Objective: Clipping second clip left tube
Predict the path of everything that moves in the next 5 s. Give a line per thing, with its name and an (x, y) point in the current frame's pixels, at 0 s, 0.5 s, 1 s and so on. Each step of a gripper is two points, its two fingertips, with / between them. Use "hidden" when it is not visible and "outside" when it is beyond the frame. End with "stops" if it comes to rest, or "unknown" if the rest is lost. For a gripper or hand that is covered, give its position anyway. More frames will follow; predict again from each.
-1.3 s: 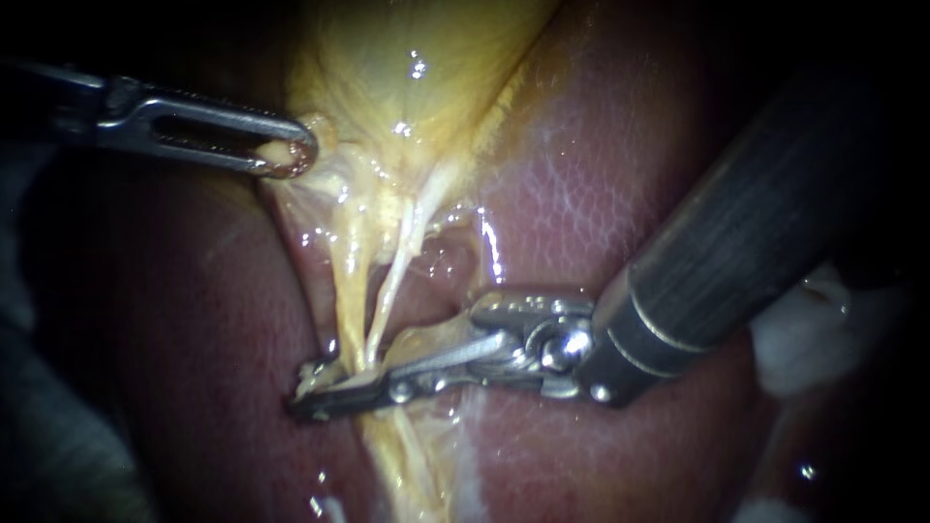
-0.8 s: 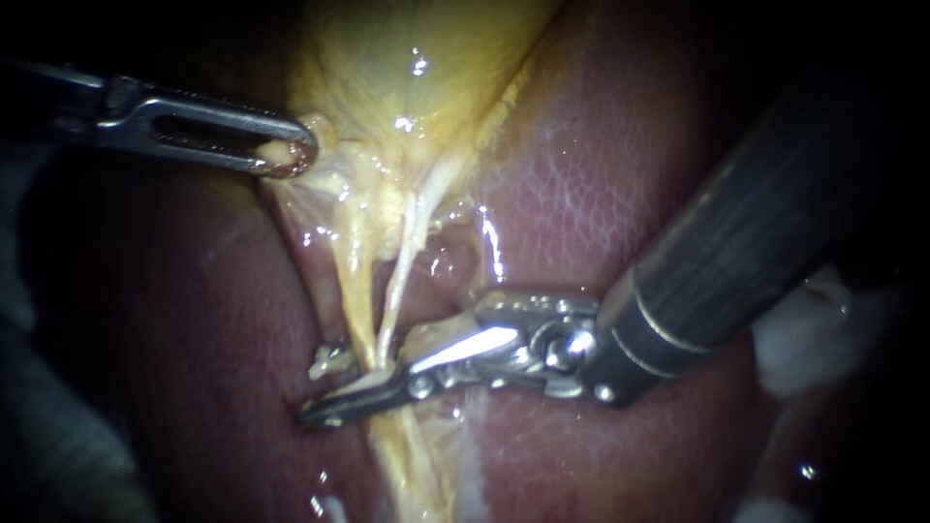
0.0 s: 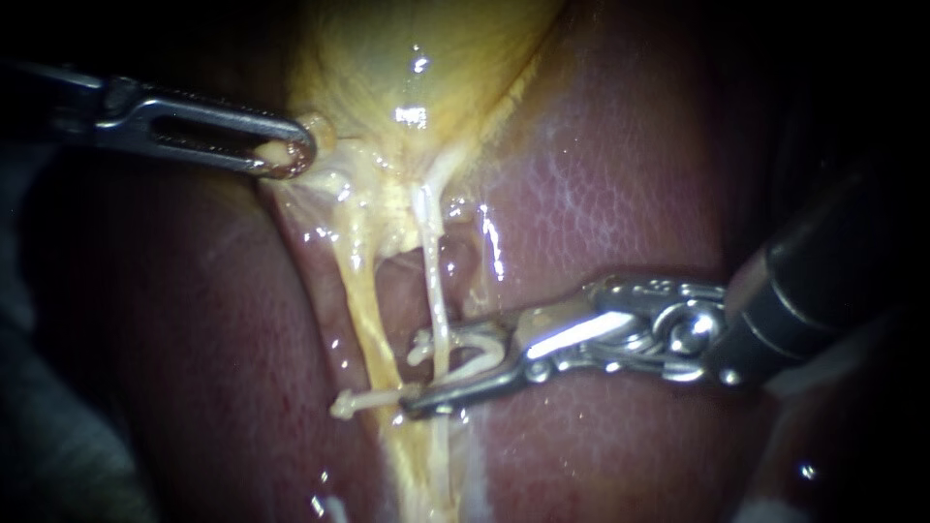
white surgical clip: (458, 356) (496, 346) (533, 337) (548, 328) (524, 334) (475, 343) (456, 343) (426, 354) (393, 367) (365, 384) (357, 406)
right gripper: (404, 408)/(417, 340) (445, 397)/(453, 329) (485, 386)/(490, 318) (498, 377)/(503, 307) (471, 383)/(477, 310) (417, 391)/(426, 319) (403, 388)/(412, 322) (373, 399)/(383, 333) (340, 413)/(350, 346) (312, 430)/(321, 361) (305, 451)/(310, 386)

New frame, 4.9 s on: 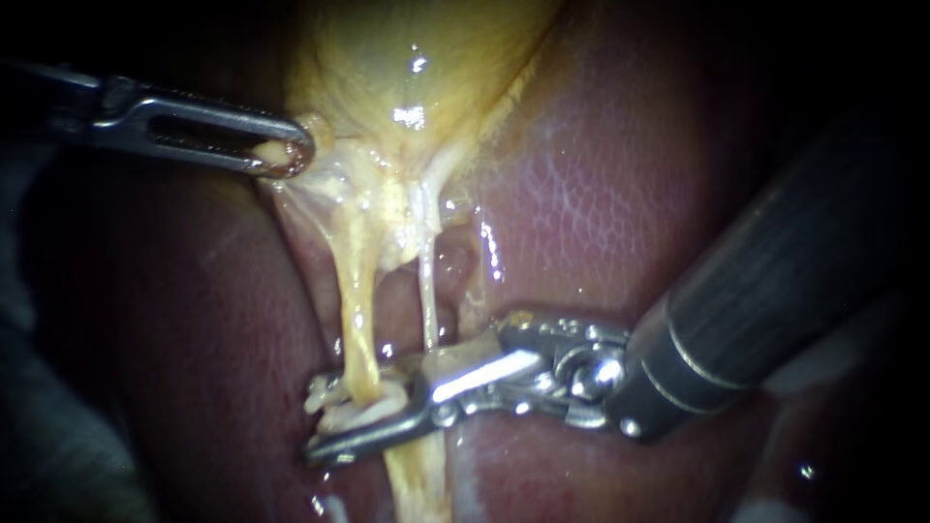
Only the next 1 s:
right gripper: (307, 455)/(311, 384) (298, 434)/(305, 394) (303, 422)/(308, 397)

